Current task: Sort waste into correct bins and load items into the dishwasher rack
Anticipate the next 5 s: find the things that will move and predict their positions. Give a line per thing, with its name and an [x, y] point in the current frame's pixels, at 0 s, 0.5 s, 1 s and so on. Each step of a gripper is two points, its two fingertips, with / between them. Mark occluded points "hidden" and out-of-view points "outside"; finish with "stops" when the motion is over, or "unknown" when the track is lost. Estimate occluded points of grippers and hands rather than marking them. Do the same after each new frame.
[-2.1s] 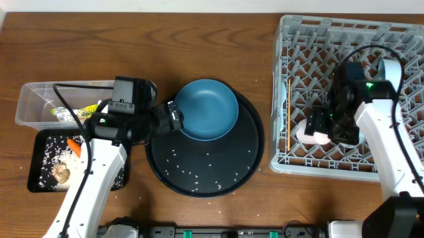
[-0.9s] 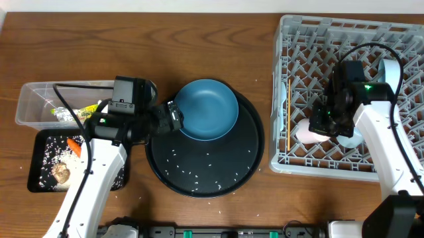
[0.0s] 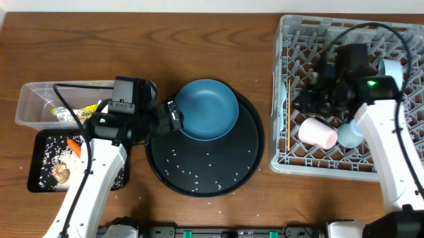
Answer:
dark blue bowl: [206, 110] [206, 110] [206, 110] [206, 110] [206, 110] [206, 110] [206, 110] [220, 101] [298, 58] hidden [397, 58]
robot's right gripper: [290, 103]/[294, 104] [221, 107]/[248, 98] [273, 126]/[305, 129] [327, 139]/[331, 141] [284, 102]/[291, 103] [245, 94]/[258, 93] [236, 107]/[241, 107] [231, 96]/[231, 96] [361, 58]/[361, 58] outside [416, 49]/[416, 49]

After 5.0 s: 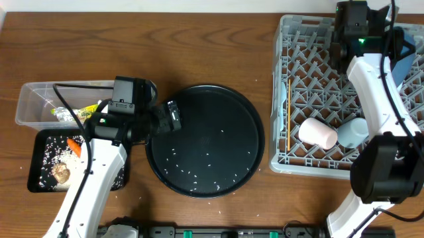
dark blue bowl: [397, 58] [383, 60] [364, 62] [337, 66] [324, 74] stops
robot's right gripper: [416, 49]/[416, 49] [398, 49]/[398, 49] [363, 50]/[369, 47] [298, 63]/[330, 51] [280, 58]/[321, 51] [280, 57]/[321, 51] [280, 59]/[322, 53] [329, 72]/[384, 68] [404, 137]/outside [374, 161]/outside [347, 135]/[394, 136]

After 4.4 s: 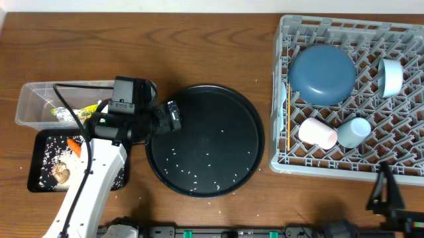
robot's left gripper: [155, 124]/[184, 115] [155, 124]/[184, 115] [155, 124]/[184, 115] [155, 124]/[184, 115] [155, 124]/[184, 115] [155, 124]/[184, 115] [155, 124]/[184, 115] [149, 119]/[179, 112] [120, 142]/[156, 149] [108, 190]/[144, 206] [113, 177]/[148, 183]
robot's right gripper: [383, 162]/outside [355, 140]/[403, 143] [323, 128]/[362, 127] [309, 133]/[342, 133] [304, 137]/[340, 133] stops

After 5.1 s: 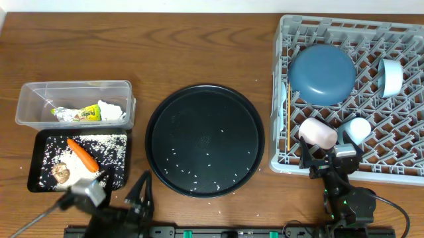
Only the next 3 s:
robot's left gripper: [116, 165]/[151, 171] [131, 127]/[162, 134] [138, 134]/[168, 138] [125, 133]/[159, 137] stops

